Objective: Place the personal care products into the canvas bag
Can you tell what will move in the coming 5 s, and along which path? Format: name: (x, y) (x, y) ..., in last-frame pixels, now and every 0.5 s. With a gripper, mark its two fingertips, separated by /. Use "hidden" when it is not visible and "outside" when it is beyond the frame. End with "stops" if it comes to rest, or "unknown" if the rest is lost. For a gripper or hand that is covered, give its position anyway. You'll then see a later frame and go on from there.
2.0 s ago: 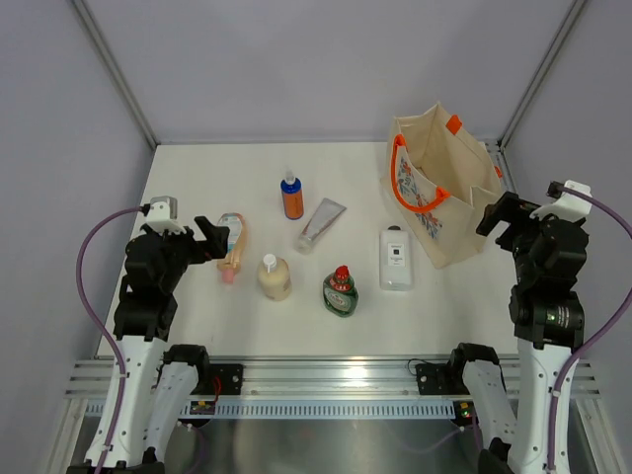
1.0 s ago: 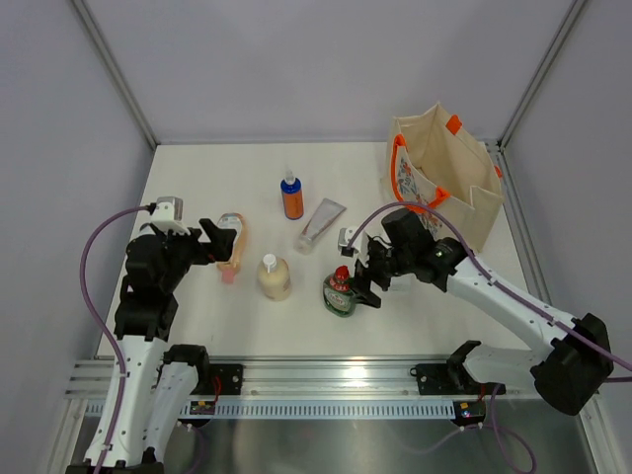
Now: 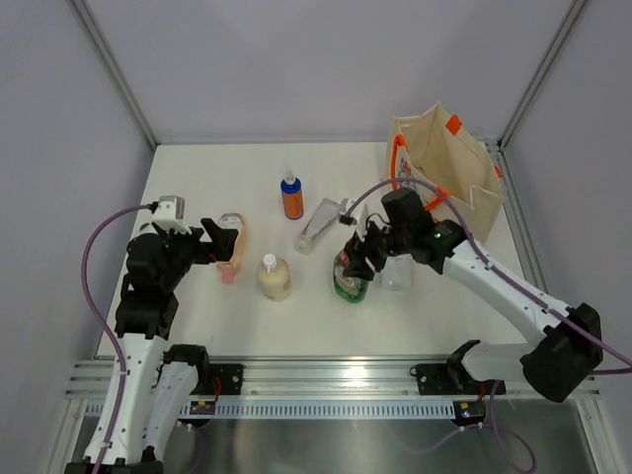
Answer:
green bottle with red cap: (352, 275) (449, 159) (459, 164) (461, 191) (464, 196) hidden (465, 198) stops
cream pump bottle: (274, 277) (274, 277) (274, 277) (274, 277) (274, 277) (274, 277) hidden hidden (308, 270) (332, 260) (341, 257)
robot's left gripper: (204, 229)/(236, 229) (206, 229)/(238, 230) (208, 230)/(240, 231) (215, 228)/(245, 231) (221, 247)/(247, 236) (250, 271)/(285, 269) (257, 274)/(292, 274) (264, 267)/(293, 267) (288, 260)/(312, 256) (323, 254)/(339, 242) (331, 251)/(344, 236)
robot's right gripper: (344, 271)/(351, 253) (440, 131)/(461, 120) (454, 152)/(472, 145) (450, 184)/(468, 177) (447, 164)/(476, 151) (399, 217)/(416, 185) (387, 241)/(400, 217) (386, 248)/(396, 221) (359, 267)/(370, 235) (325, 265)/(346, 239) (324, 267)/(344, 241)

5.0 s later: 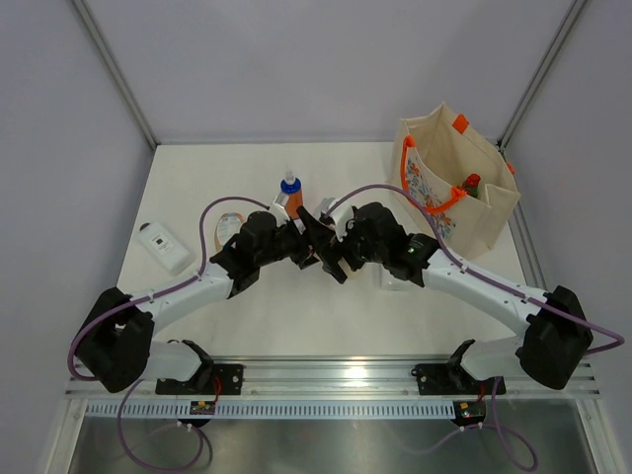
cream pump bottle: (342, 257) (343, 254) (361, 236) (437, 138) (438, 152) (430, 186) stops
orange and blue spray bottle: (292, 197) (292, 197) (292, 197) (292, 197) (292, 197) (292, 197) (292, 197) (292, 197) (293, 197) (298, 200) (316, 206)
robot's left gripper: (331, 251)/(344, 237) (333, 252)/(345, 236) (310, 210)/(325, 198) (269, 213)/(297, 213) (248, 231)/(279, 238) (254, 235)/(284, 240) (262, 232)/(293, 235) (282, 204)/(312, 212) (280, 181)/(307, 184) (289, 186)/(307, 186) (314, 201)/(323, 191)
robot's right gripper: (324, 268)/(344, 241) (333, 268)/(344, 243) (349, 268)/(361, 243) (426, 162)/(453, 147) (429, 169)/(453, 161) (426, 177)/(454, 168) (428, 159)/(456, 145) (399, 233)/(411, 205) (396, 238)/(406, 209) (385, 245)/(395, 216) (327, 231)/(350, 206)

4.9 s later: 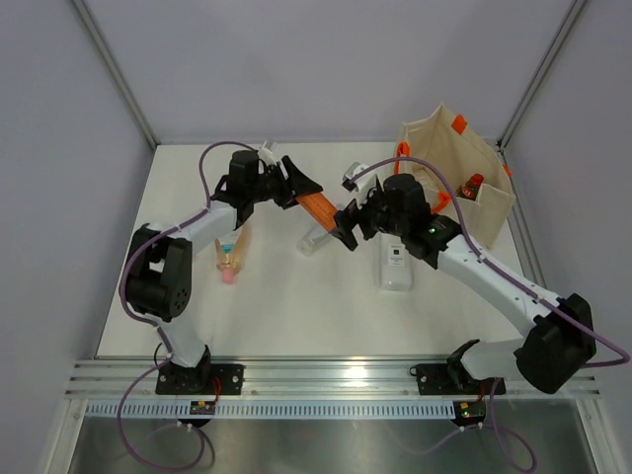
orange and blue spray bottle: (316, 205) (318, 214) (320, 213) (346, 198) (433, 139) (443, 163) hidden hidden hidden hidden hidden
robot's left gripper: (311, 195)/(321, 187) (319, 205)/(326, 195) (320, 205)/(327, 193) (304, 189)/(320, 177) (266, 190)/(291, 192) (236, 221)/(266, 235) (239, 225)/(269, 237) (269, 220)/(296, 229) (302, 220)/(326, 238) (309, 229)/(329, 245) (310, 236)/(318, 242)
robot's right gripper: (333, 231)/(355, 206) (315, 234)/(338, 211) (319, 231)/(333, 217) (345, 227)/(357, 213) (426, 161)/(445, 152) (438, 181)/(455, 175) (433, 190)/(460, 182) (436, 165)/(465, 150) (405, 238)/(416, 209) (402, 243)/(411, 214) (402, 244)/(410, 215)

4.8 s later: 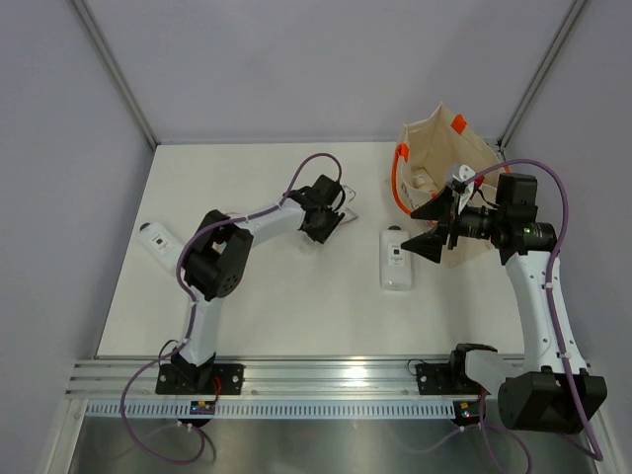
silver tube: (328, 228) (324, 217) (327, 232) (329, 234) (345, 221) (440, 130) (450, 166) hidden hidden hidden hidden
peach bottle with pink cap: (231, 245) (231, 245) (231, 245) (231, 245) hidden (231, 245) (231, 245) (231, 245) (231, 245) (239, 244) (283, 246)
robot's left gripper: (314, 232)/(323, 239) (312, 234)/(321, 238) (320, 246)/(328, 248) (323, 245)/(331, 248) (314, 229)/(337, 243) (263, 234)/(294, 247) (233, 251)/(267, 247) (211, 247)/(244, 235) (214, 248)/(246, 243) (221, 255)/(249, 249) (287, 255)/(306, 253)
robot's right gripper: (402, 244)/(410, 215) (382, 248)/(390, 223) (331, 222)/(355, 218) (330, 220)/(336, 220) (344, 213)/(346, 212) (445, 118)/(449, 116) (444, 165)/(448, 163) (439, 157)/(470, 142) (402, 214)/(414, 191) (398, 222)/(405, 200) (348, 245)/(358, 227)

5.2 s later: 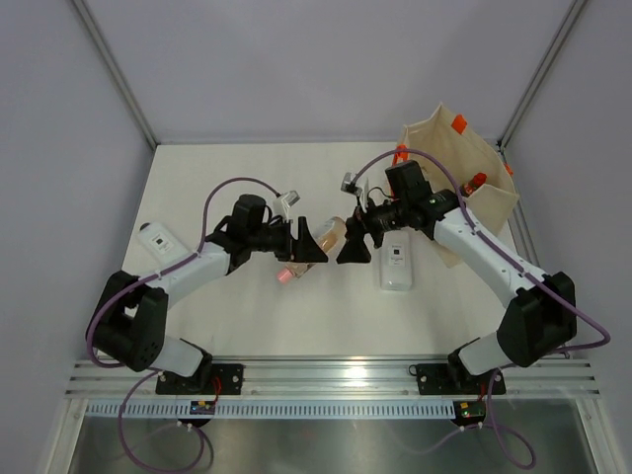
peach bottle with pink cap: (314, 248) (318, 263) (320, 266) (319, 269) (351, 270) (389, 174) (435, 163) (445, 176) (439, 187) hidden (438, 188)
robot's left gripper: (312, 256)/(327, 257) (316, 271)/(330, 272) (321, 272)/(334, 274) (320, 267)/(334, 270) (270, 225)/(294, 230) (224, 236)/(256, 233) (193, 245)/(226, 234) (174, 262)/(203, 239) (155, 262)/(179, 237) (155, 259)/(180, 239) (164, 259)/(185, 244)
robot's right gripper: (338, 259)/(345, 236) (352, 275)/(338, 239) (340, 270)/(330, 241) (341, 269)/(334, 246) (358, 279)/(355, 257) (390, 190)/(402, 170) (461, 153)/(479, 144) (443, 173)/(462, 169) (436, 150)/(464, 130) (370, 221)/(380, 199) (364, 231)/(372, 208)

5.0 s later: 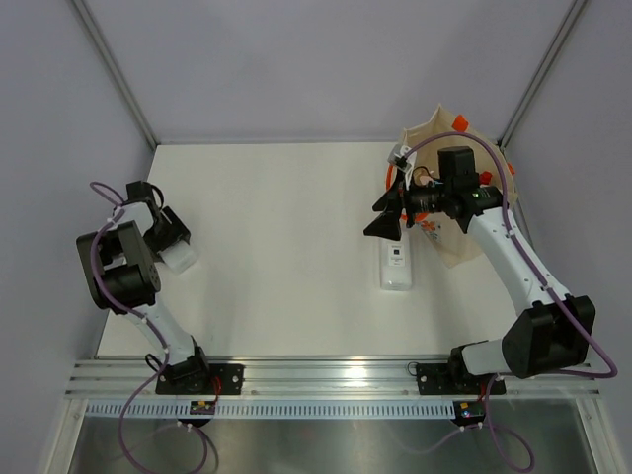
peach bottle with pink cap: (438, 188) hidden (438, 188) (438, 188) (438, 188) (438, 188) (438, 188) (438, 188) (437, 190) (425, 196) (412, 199)
white flat bottle with black cap: (169, 246) (268, 225) (326, 238) (333, 243) (348, 226) (422, 139) (449, 164) (455, 177) (453, 184) (416, 205) (404, 213)
canvas bag with orange handles: (453, 186) (453, 186) (453, 186) (453, 186) (453, 186) (453, 186) (453, 186) (453, 186) (453, 188) (445, 197) (441, 206)
robot's left gripper: (167, 259)/(187, 243) (266, 236)/(284, 232) (323, 245)/(338, 250) (327, 248)/(343, 254) (322, 235)/(341, 246) (291, 229)/(315, 245) (297, 242)/(322, 252) (320, 252)/(343, 265) (321, 250)/(345, 262) (334, 256)/(360, 268) (342, 263)/(370, 271)
robot's right gripper: (364, 231)/(372, 208) (354, 225)/(365, 213) (333, 215)/(357, 221) (326, 219)/(340, 223) (336, 212)/(350, 212) (427, 115)/(445, 112) (434, 149)/(450, 140) (432, 168)/(447, 159) (440, 170)/(469, 154) (443, 150)/(473, 137) (424, 173)/(447, 159)

